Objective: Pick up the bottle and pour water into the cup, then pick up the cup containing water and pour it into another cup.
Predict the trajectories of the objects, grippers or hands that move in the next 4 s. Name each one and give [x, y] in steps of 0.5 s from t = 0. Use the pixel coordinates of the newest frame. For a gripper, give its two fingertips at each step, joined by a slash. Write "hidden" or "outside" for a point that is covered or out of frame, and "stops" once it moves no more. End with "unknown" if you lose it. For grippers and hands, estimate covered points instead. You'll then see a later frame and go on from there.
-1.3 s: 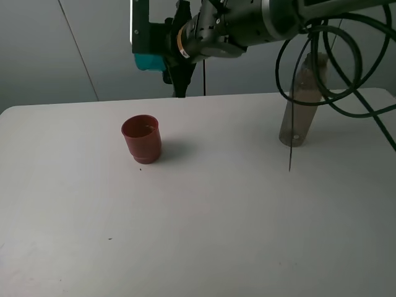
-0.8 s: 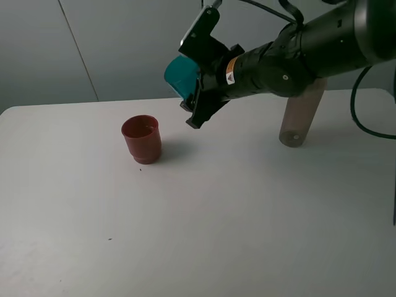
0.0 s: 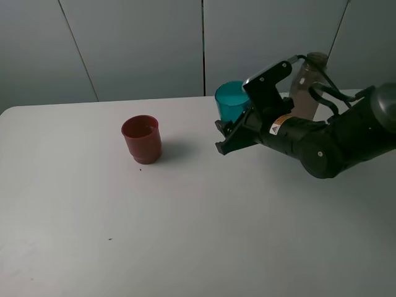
teal translucent cup: [233, 106] [225, 138] [228, 149] stops
black robot gripper: [216, 123]/[246, 113] [210, 154]/[240, 142] [204, 165]/[246, 146] [205, 144]/[252, 124] [242, 115]/[282, 98] [303, 123]/[332, 106] outside outside outside

